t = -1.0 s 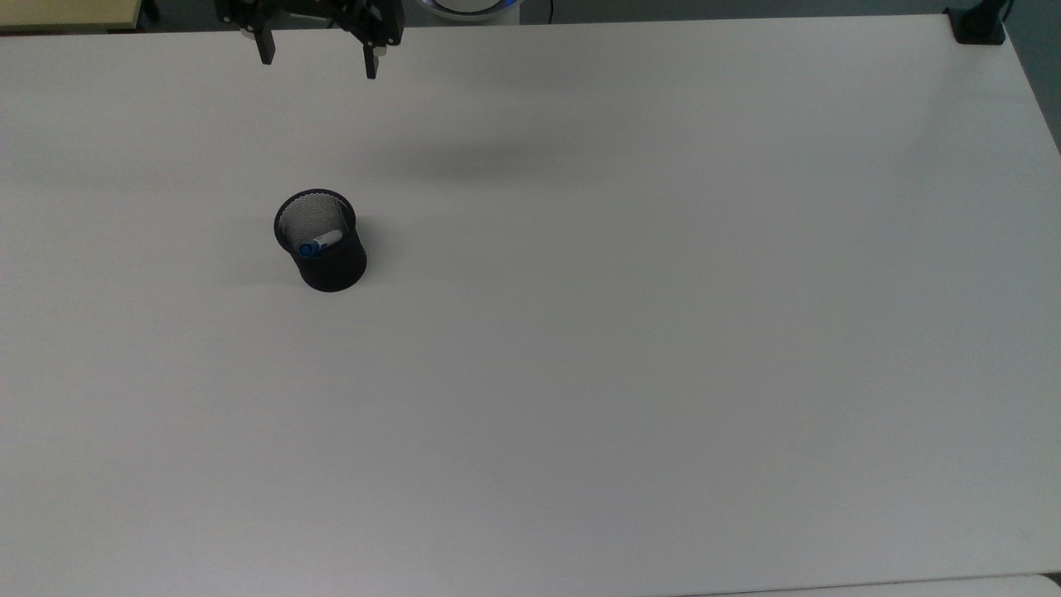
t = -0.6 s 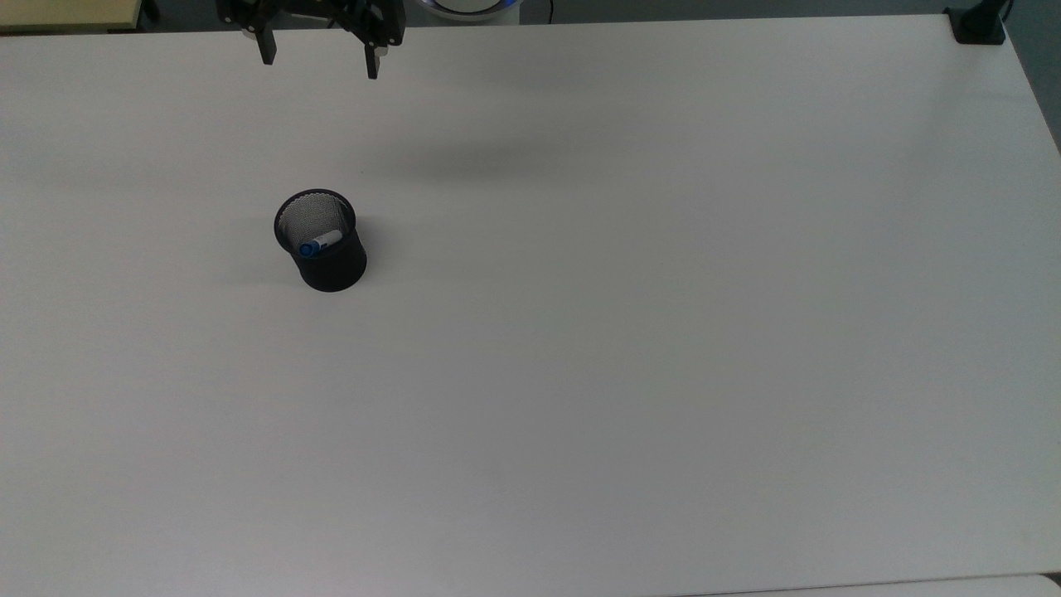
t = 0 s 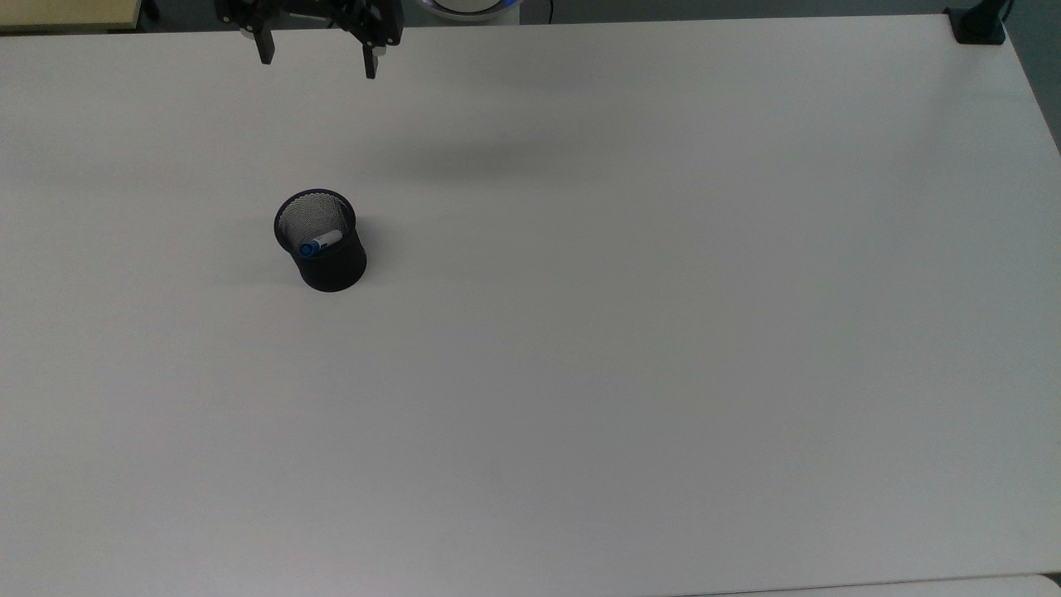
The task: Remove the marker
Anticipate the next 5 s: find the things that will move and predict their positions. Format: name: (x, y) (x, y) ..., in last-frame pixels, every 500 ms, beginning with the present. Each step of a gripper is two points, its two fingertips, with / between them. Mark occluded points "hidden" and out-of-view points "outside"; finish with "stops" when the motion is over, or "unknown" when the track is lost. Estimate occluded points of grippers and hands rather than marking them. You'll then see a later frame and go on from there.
white marker with blue cap: (322, 244) (322, 244) (322, 244) (322, 244) (321, 244) (311, 216) (290, 156) (357, 154) (452, 194) (499, 235) (522, 261)
gripper: (274, 61)/(368, 74) (234, 94)/(326, 98) (238, 184)/(324, 188) (259, 238)/(338, 243) (288, 250)/(331, 252) (301, 251)/(317, 252) (270, 176)/(288, 177) (340, 136)/(357, 136) (455, 201)/(470, 201) (496, 261)/(510, 262) (517, 294)/(531, 295)

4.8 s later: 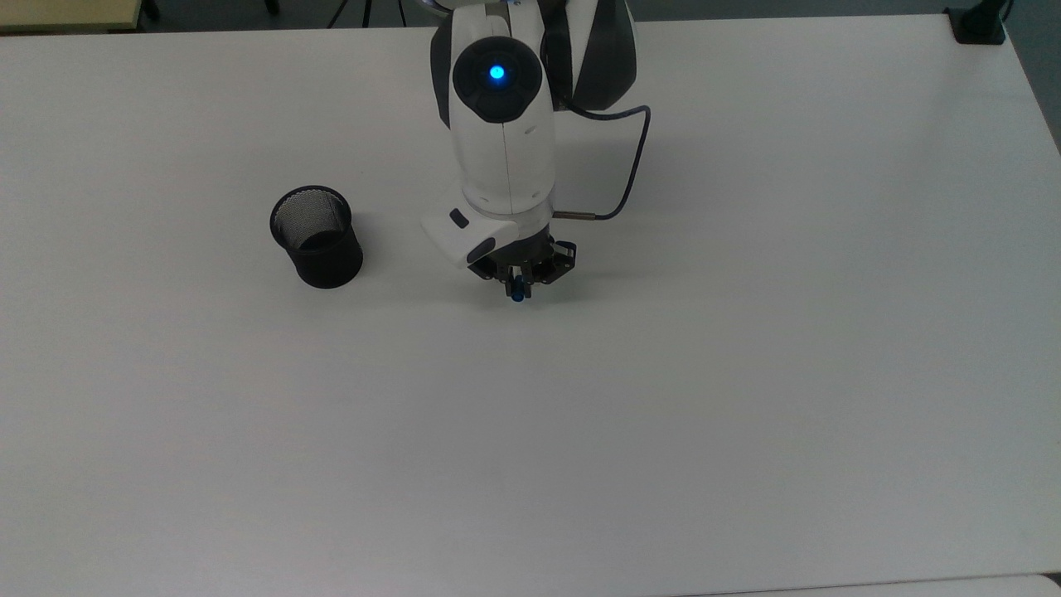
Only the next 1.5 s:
gripper: (514, 289)/(528, 290) (509, 293)/(554, 296) (480, 241)/(557, 246) (370, 86)/(457, 104)

